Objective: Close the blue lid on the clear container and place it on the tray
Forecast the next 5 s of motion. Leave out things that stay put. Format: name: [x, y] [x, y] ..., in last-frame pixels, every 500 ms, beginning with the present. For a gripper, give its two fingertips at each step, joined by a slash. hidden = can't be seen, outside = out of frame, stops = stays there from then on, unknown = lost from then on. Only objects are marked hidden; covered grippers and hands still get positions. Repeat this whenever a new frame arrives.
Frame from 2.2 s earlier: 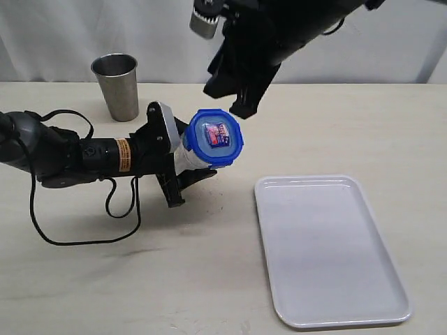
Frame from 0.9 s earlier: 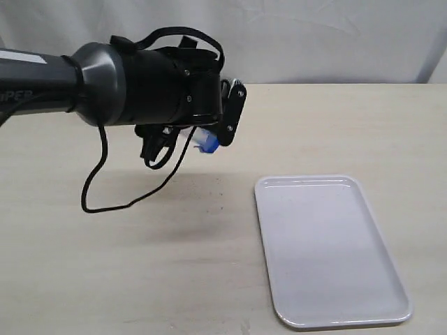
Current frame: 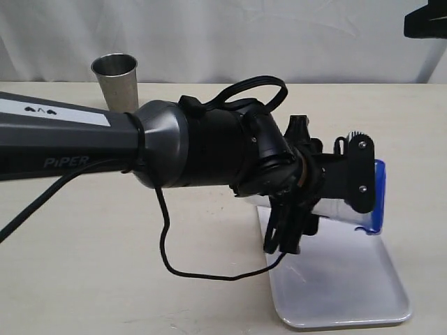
clear container with blue lid: [323, 193] [362, 166] [359, 160] [355, 154] [353, 149] [355, 149] [350, 139] [344, 140] [340, 158] [340, 176] [340, 187]
robot's left gripper: [314, 171]/[311, 220] [346, 156]/[367, 203] [291, 170]/[282, 216] [346, 155]/[374, 198] [334, 144]/[367, 180] [335, 146]/[365, 184] [333, 138]/[365, 173] [319, 147]/[352, 178] [375, 143]/[410, 176] [351, 159]/[375, 190] [342, 185]/[361, 219]
robot's right gripper: [404, 26]/[407, 26] [404, 26]/[407, 26] [404, 26]/[407, 26] [413, 33]/[416, 33] outside [404, 139]/[406, 140] [378, 115]/[380, 116] [395, 104]/[397, 105] [408, 101]/[410, 102] [407, 104]/[409, 105] [395, 99]/[396, 101]

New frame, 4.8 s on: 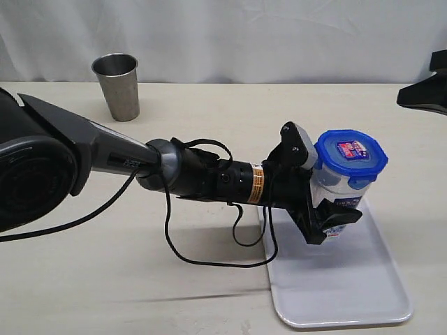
robot's left gripper: [344, 182]/[362, 217] [343, 189]/[362, 223] [343, 189]/[362, 223] [333, 184]/[359, 231] [317, 184]/[331, 233] [288, 178]/[299, 216] [282, 159]/[283, 159] [224, 46]/[224, 46] [94, 39]/[94, 39] outside outside
robot's right gripper: [396, 99]/[398, 100] [383, 96]/[384, 97] [341, 148]/[343, 148] [337, 148]/[339, 148] [337, 148]/[339, 148] [337, 148]/[339, 148] [337, 148]/[339, 148] [339, 141]/[341, 142] [384, 55]/[386, 54] outside outside

